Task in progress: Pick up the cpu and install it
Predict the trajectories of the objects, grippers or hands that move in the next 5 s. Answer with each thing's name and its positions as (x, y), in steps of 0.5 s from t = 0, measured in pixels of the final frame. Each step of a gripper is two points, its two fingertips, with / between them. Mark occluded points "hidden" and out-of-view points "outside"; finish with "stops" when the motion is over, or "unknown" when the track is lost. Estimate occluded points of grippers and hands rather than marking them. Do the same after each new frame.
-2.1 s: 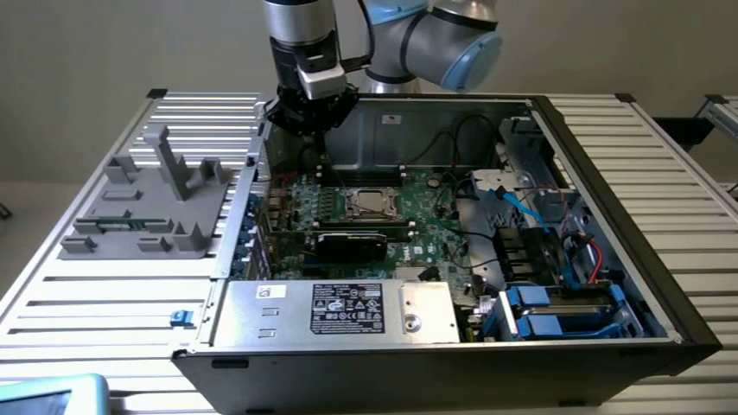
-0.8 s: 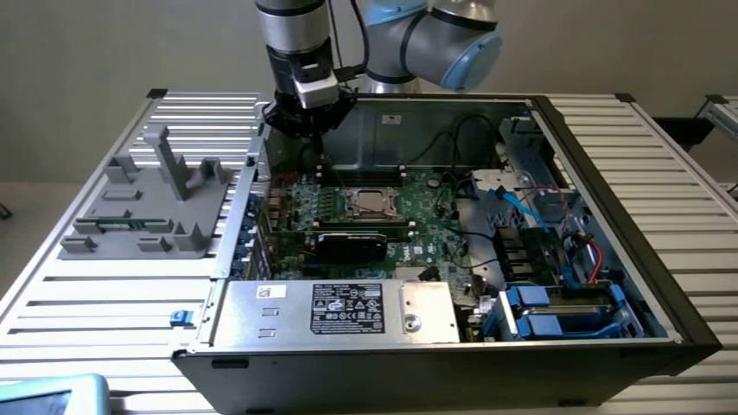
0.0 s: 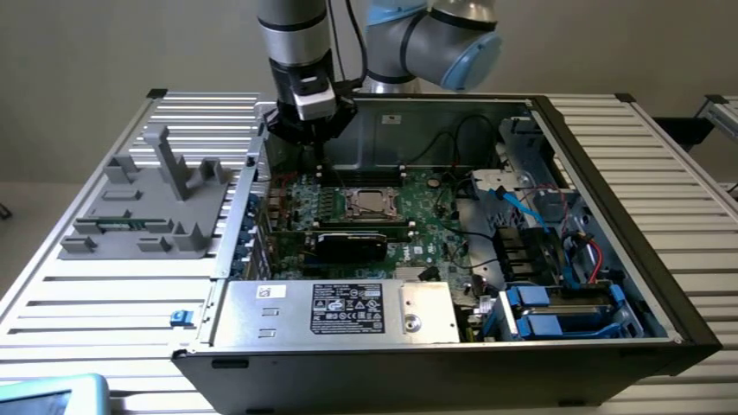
thin metal CPU socket lever: (336, 175) (336, 175) (336, 175) (337, 174) (341, 173) (348, 171) (359, 175) stops
gripper: (319, 158)/(320, 158) (321, 161)/(321, 160) (321, 160)/(322, 160) (324, 161)/(324, 161) (332, 160)/(332, 160) (341, 160)/(342, 160) (347, 159)/(348, 159) stops

